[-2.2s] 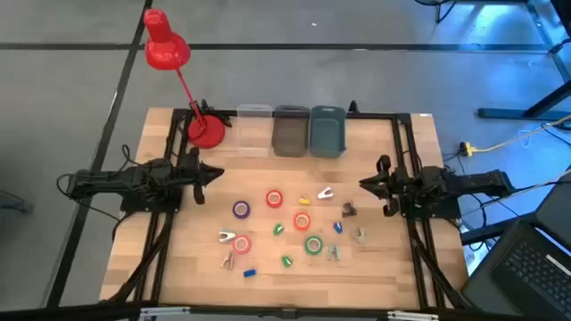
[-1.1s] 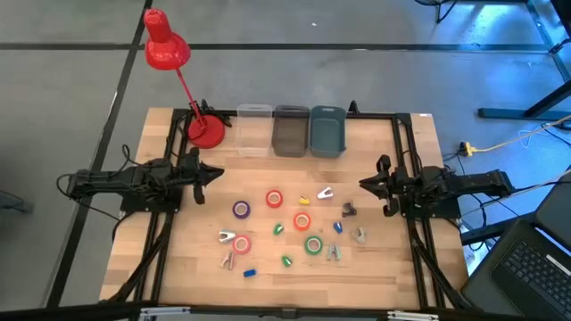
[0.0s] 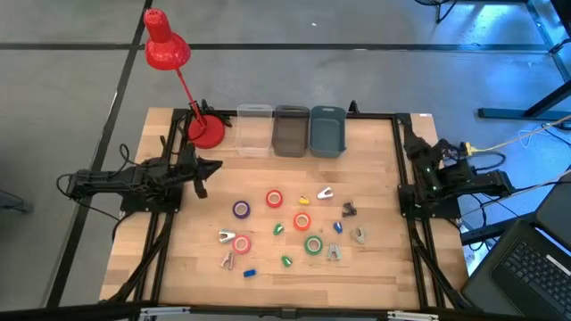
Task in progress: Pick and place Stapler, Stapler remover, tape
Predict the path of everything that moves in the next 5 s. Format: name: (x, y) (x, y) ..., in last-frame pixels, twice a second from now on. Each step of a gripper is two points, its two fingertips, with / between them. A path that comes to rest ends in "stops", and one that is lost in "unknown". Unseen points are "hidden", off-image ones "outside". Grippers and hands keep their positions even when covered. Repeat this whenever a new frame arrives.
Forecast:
robot's left gripper: (223, 163)/(223, 163) (217, 150)/(217, 151) stops
robot's right gripper: (406, 127)/(406, 126) (361, 154)/(362, 151) (334, 184)/(335, 181) (355, 201)/(356, 198) (354, 209)/(355, 206) (349, 204)/(350, 201) (348, 202)/(350, 199) (347, 208)/(350, 202) (349, 211)/(351, 205) (348, 211)/(348, 210) (344, 203)/(344, 203)

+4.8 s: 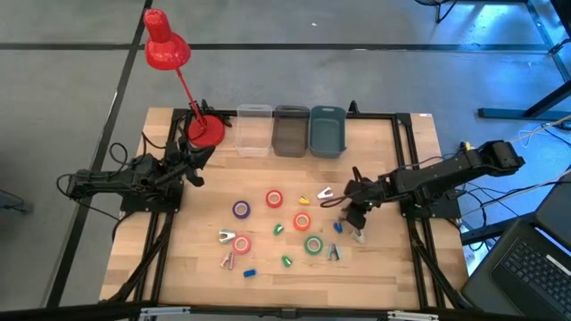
black staple remover: (346, 212) hidden hidden (322, 130) stops
robot's left gripper: (216, 147)/(216, 147) (216, 147)/(216, 147) (215, 146)/(215, 147) (215, 146)/(215, 146) (215, 146)/(215, 146) (216, 147)/(216, 147) (218, 154)/(218, 154) (219, 159)/(219, 159) (219, 156)/(219, 156) stops
robot's right gripper: (346, 210)/(346, 210) (339, 168)/(339, 168) (325, 122)/(325, 122) (323, 124)/(323, 124) (324, 126)/(324, 126) (323, 124)/(326, 119) (325, 138)/(327, 132) (331, 207)/(332, 200) (338, 220)/(344, 216) (338, 230)/(344, 227) (336, 235)/(345, 229)

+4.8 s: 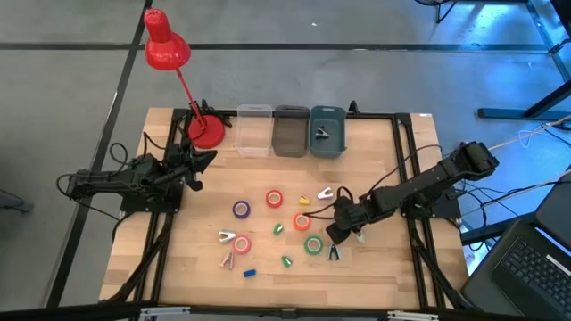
blue mini stapler: hidden hidden hidden hidden (305, 177) (294, 117) hidden hidden hidden (291, 138) (291, 138)
robot's right gripper: (335, 235)/(342, 231) (336, 230)/(345, 224) (337, 230)/(343, 226) (335, 227)/(337, 226) (303, 177)/(305, 174) (296, 120)/(297, 118) (291, 130)/(292, 128) (295, 137)/(296, 135) (292, 137)/(298, 126) (305, 141)/(311, 128) (333, 169)/(344, 155)

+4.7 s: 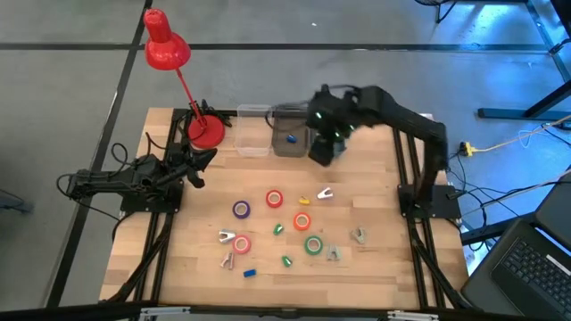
purple tape roll: (241, 210) (241, 210) (241, 210) (241, 210) (241, 210) hidden hidden (255, 150) hidden hidden hidden
robot's left gripper: (218, 150)/(218, 151) (223, 168)/(223, 171) (236, 184)/(237, 191) (238, 196)/(241, 201) (237, 200)/(239, 206) (241, 204)/(242, 206) (245, 190)/(246, 192) (255, 114)/(255, 115) (256, 112)/(257, 114) (257, 120)/(258, 122) (256, 120)/(258, 125)
robot's right gripper: (316, 151)/(323, 137) (349, 173)/(362, 162) (370, 174)/(383, 165) (364, 174)/(377, 166) stops

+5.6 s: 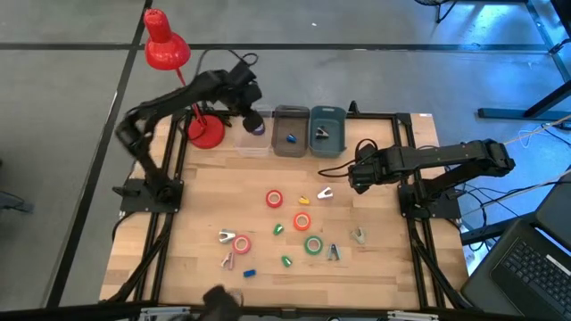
white staple remover: (326, 193) (326, 193) (326, 193) (326, 193) (326, 193) (326, 193) hidden hidden hidden (330, 128) hidden
robot's left gripper: (254, 116)/(258, 123) (253, 161)/(255, 170) (253, 161)/(256, 169) (252, 154)/(256, 162) (252, 154)/(256, 162) (251, 154)/(256, 162) (250, 154)/(255, 163) (249, 153)/(254, 162) (249, 153)/(254, 162) (251, 146)/(256, 155) (251, 143)/(257, 151)
robot's right gripper: (365, 172)/(378, 163) (348, 192)/(355, 180) (337, 213)/(338, 198) (330, 208)/(329, 194) (327, 203)/(327, 190) (327, 205)/(327, 191) (326, 204)/(326, 195) (330, 207)/(330, 200) (333, 202)/(333, 200) (333, 146)/(334, 144) (328, 126)/(329, 125)

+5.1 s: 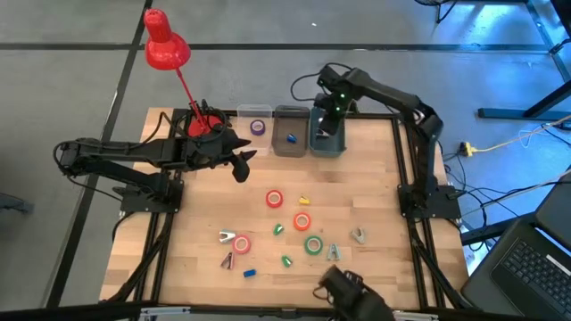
yellow mini stapler: (304, 201) (304, 201) (304, 201) (304, 201) (304, 201) (304, 201) hidden hidden hidden hidden (294, 110)
robot's right gripper: (328, 127)/(328, 125) (333, 127)/(334, 126) (331, 130)/(336, 124) (329, 135)/(333, 130) (333, 190)/(337, 183) (310, 201)/(313, 191) (309, 205)/(311, 196) (305, 206)/(307, 196) (305, 201)/(307, 198) (295, 150)/(295, 148) (292, 116)/(293, 114)

